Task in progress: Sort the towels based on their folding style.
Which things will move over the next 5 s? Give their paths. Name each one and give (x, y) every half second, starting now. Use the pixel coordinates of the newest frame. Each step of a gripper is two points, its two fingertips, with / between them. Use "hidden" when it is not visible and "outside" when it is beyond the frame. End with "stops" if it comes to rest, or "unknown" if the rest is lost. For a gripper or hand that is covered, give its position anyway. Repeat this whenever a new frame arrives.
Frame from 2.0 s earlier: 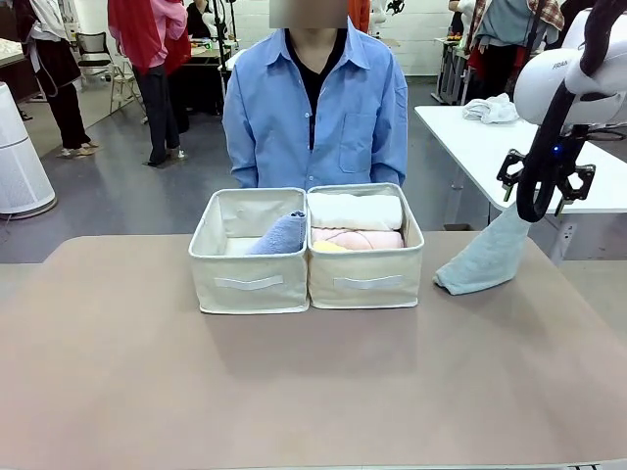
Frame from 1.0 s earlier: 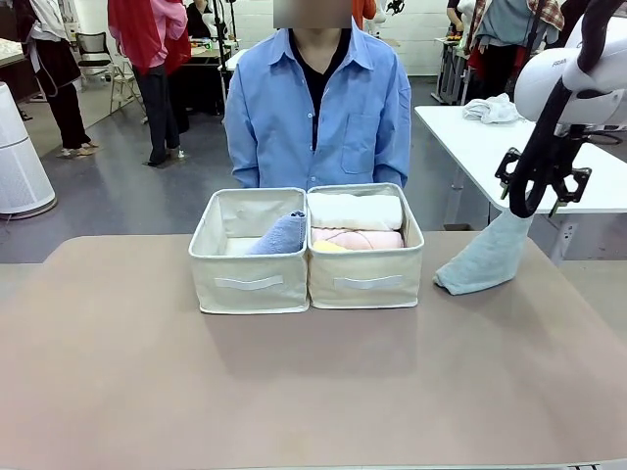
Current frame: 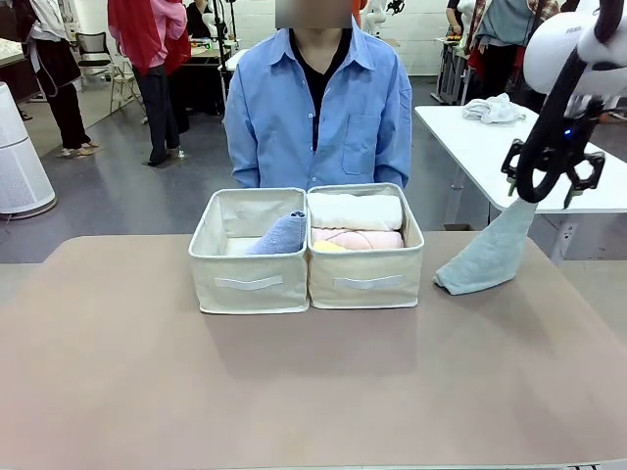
robot's right gripper: (563, 205)/(513, 193) (586, 179)/(542, 185) (581, 181)/(542, 186) (581, 180)/(543, 187) (581, 180)/(543, 187) (579, 180)/(544, 188) (581, 180)/(543, 187) (581, 180)/(543, 187) (562, 178)/(551, 197) (560, 180)/(557, 202) (537, 181)/(564, 200)

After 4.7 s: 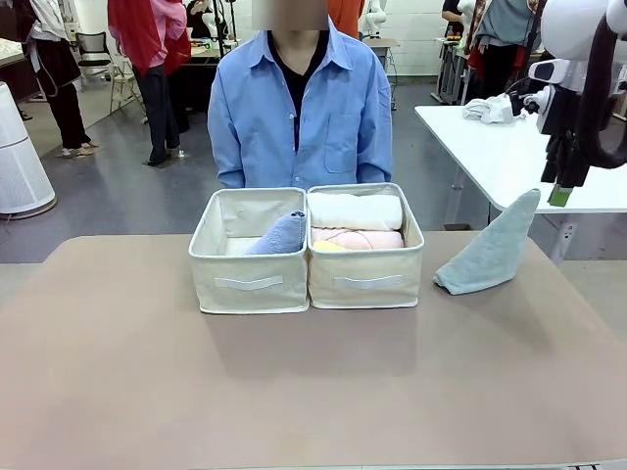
light green triangle-folded towel: (490, 252) (490, 252) (490, 252) (490, 252) (490, 252) (494, 247) (504, 235) (520, 214) (545, 180) (483, 139) (343, 126)
robot's right gripper: (550, 182)/(556, 204) (542, 180)/(574, 198) (528, 190)/(548, 205) (519, 199)/(535, 213) (516, 202)/(534, 217) (518, 207)/(531, 217) (524, 211)/(528, 214) (570, 144)/(572, 148) (611, 100)/(613, 104) (522, 48)/(523, 52) (355, 88)/(352, 91)

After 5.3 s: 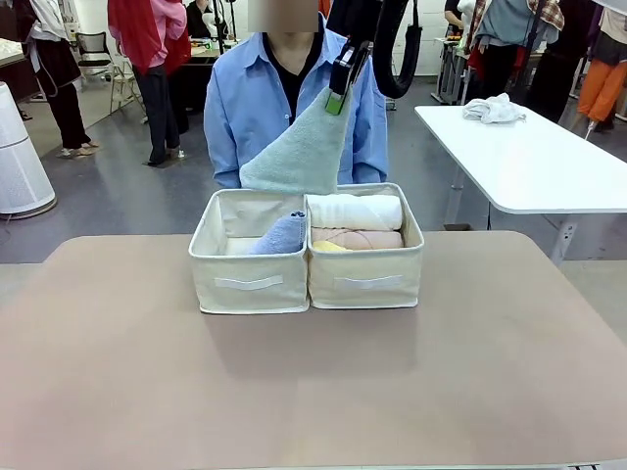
light green triangle-folded towel: (303, 153) (304, 154) (277, 168) (263, 182) (261, 208) (260, 222) (260, 229) (261, 232) stops
robot's right gripper: (334, 108)/(332, 111) (336, 109)/(333, 112) (306, 122)/(304, 125) (286, 137)/(284, 140) (287, 169)/(286, 172) (285, 183)/(284, 186) (284, 193)/(283, 197) (282, 193)/(278, 202) (282, 179)/(275, 197) (283, 178)/(275, 196) (380, 121)/(368, 139)

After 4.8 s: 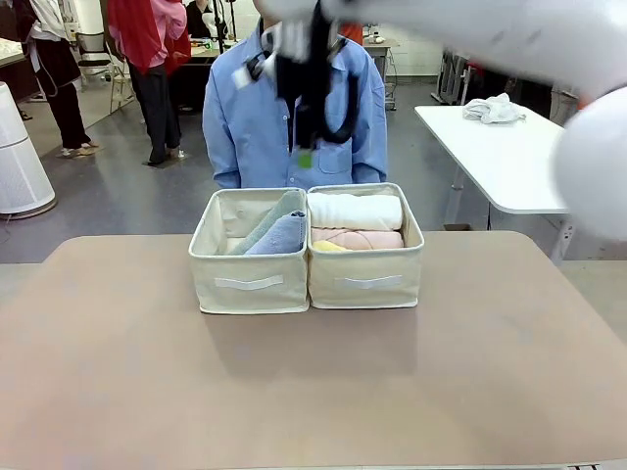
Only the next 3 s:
robot's right gripper: (312, 151)/(303, 168) (499, 141)/(484, 161) (514, 187)/(499, 210) (515, 186)/(505, 208) (611, 137)/outside outside outside

